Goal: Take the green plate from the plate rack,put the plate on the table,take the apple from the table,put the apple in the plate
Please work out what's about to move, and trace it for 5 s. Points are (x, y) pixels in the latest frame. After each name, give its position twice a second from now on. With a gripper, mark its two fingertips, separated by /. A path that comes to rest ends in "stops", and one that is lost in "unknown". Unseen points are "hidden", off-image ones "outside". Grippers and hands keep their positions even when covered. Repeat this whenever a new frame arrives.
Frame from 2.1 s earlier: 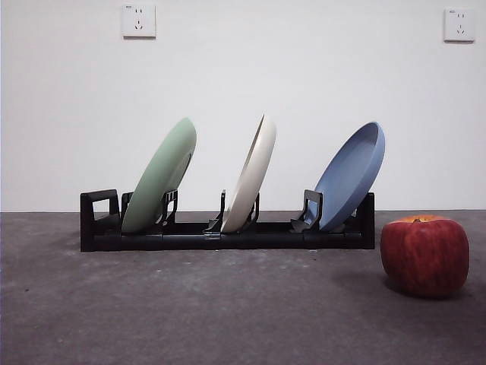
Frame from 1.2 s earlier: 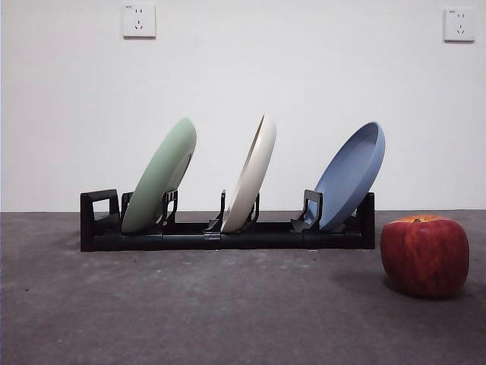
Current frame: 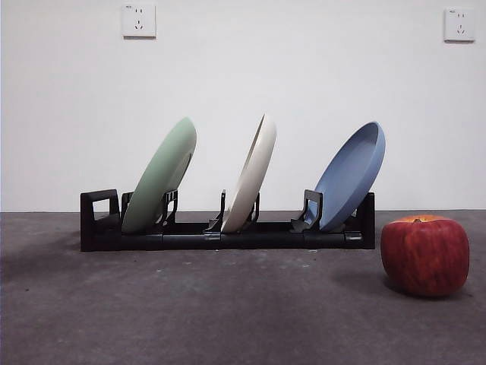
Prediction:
green plate: (159, 175) (159, 175) (159, 175) (159, 175) (159, 175) (159, 175) (159, 175) (163, 170) (185, 32) hidden (132, 86)
left gripper: outside outside (109, 21)/(134, 2) (140, 43)/(170, 22) (165, 81)/(194, 67) (166, 127)/(195, 117) (172, 128)/(193, 124) (185, 124)/(195, 125) outside outside outside

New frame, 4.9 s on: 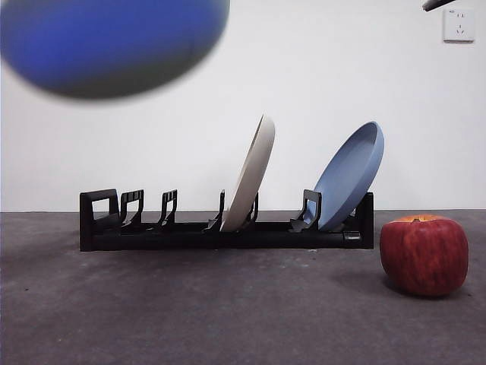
green plate: (114, 27) (175, 231) (178, 264) (178, 271) stops
red apple: (424, 255) (424, 255) (424, 255) (424, 255) (424, 255) (424, 255) (424, 255) (424, 255) (285, 104) (203, 134) (198, 217)
left gripper: outside (229, 209)/(237, 216) (226, 256)/(253, 270) (258, 62)/(286, 53) outside outside outside outside outside outside outside
right gripper: (423, 6)/(426, 11) (427, 10)/(431, 14) (427, 11)/(431, 15) (426, 2)/(444, 23) outside (424, 115)/(484, 122) (386, 192)/(455, 194) (389, 248)/(461, 235) (254, 91)/(320, 109) (172, 122)/(238, 138) (166, 211)/(233, 211)

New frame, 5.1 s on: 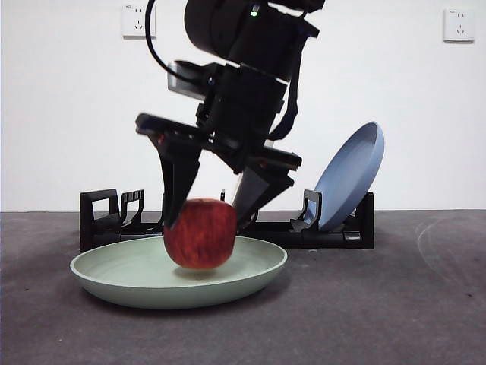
red apple: (200, 233) (202, 242) (201, 243) (197, 243) stops
right gripper: (168, 228)/(235, 224) (171, 238)/(238, 229) (161, 211)/(243, 209) outside outside outside outside outside outside outside outside

